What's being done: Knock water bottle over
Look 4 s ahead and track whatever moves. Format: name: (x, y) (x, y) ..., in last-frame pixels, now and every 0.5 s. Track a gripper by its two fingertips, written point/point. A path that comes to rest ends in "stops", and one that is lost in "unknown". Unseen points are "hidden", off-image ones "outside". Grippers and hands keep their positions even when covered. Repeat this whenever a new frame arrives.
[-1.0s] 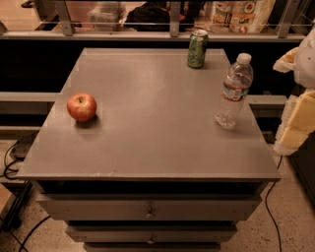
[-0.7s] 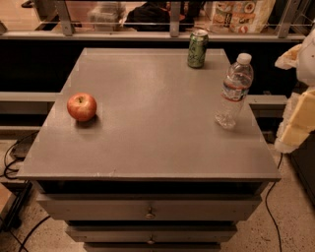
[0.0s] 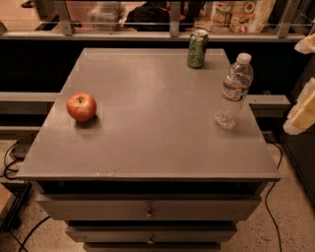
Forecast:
clear plastic water bottle: (234, 93) (234, 93) (234, 93) (234, 93) (234, 93) (225, 90) (210, 87) (195, 96) (195, 114)
robot gripper: (288, 130)/(296, 48) (280, 127)/(288, 49) (258, 120)/(266, 50) (246, 116)/(258, 53) (234, 114)/(245, 64) (217, 100)/(227, 68) (199, 94)/(205, 68) (187, 108)/(185, 81) (187, 131)/(185, 107)

